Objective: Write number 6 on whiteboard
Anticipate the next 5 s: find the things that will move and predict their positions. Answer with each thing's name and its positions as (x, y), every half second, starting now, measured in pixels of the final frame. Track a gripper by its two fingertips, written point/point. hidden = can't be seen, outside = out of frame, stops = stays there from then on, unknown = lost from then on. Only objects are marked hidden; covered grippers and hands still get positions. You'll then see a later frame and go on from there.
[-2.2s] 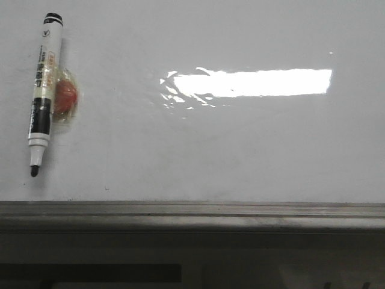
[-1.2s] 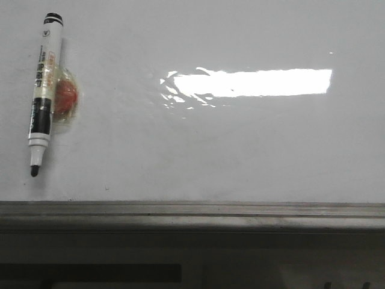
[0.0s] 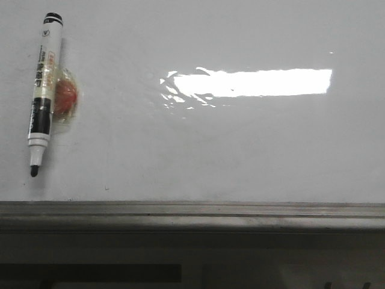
black-and-white marker with taped red magnet: (48, 92) (48, 92) (48, 92) (48, 92) (48, 92) (48, 92) (48, 92) (55, 91) (62, 86) (76, 90) (107, 85)
left gripper: outside outside outside outside outside outside (62, 118)/(27, 108) (81, 117)/(48, 108) (73, 127)/(51, 116) (87, 138)/(65, 123) (93, 143)/(78, 119)

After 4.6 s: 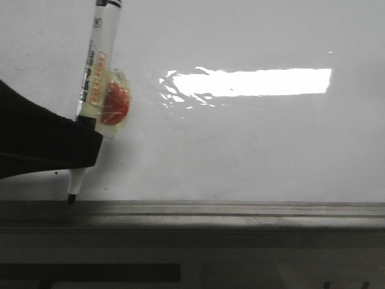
black-and-white marker with taped red magnet: (96, 94) (112, 81) (122, 76) (125, 76) (132, 59) (141, 35) (150, 10) (150, 40) (146, 71) (136, 67) (130, 78)
left gripper: (98, 150)/(77, 131) (91, 140)/(79, 114) (96, 136)/(87, 103) (100, 136)/(90, 100) outside outside outside outside outside outside (127, 151)/(101, 92)
right gripper: outside (248, 85)/(292, 81) (171, 46)/(230, 51) (134, 31)/(183, 39) outside outside outside outside (161, 25)/(186, 34) (158, 9)/(186, 18) (151, 19)/(182, 28)

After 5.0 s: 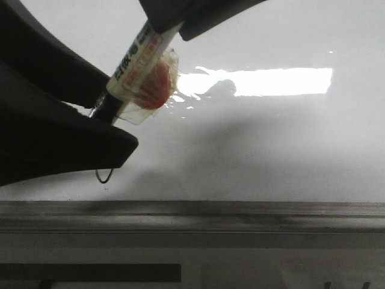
black-and-white marker with taped red magnet: (133, 78) (98, 79) (58, 77) (32, 80) (50, 91) stops
left gripper: (129, 153)/(103, 92) (98, 134)/(72, 96) (63, 113)/(36, 96) (45, 105)/(19, 66) (70, 113)/(44, 32) (80, 111)/(51, 28) outside outside outside outside outside
right gripper: (152, 19)/(182, 28) (141, 14)/(190, 28) (132, 10)/(196, 27) (133, 9)/(196, 27) (133, 9)/(196, 27) (133, 9)/(196, 27) outside outside outside outside outside

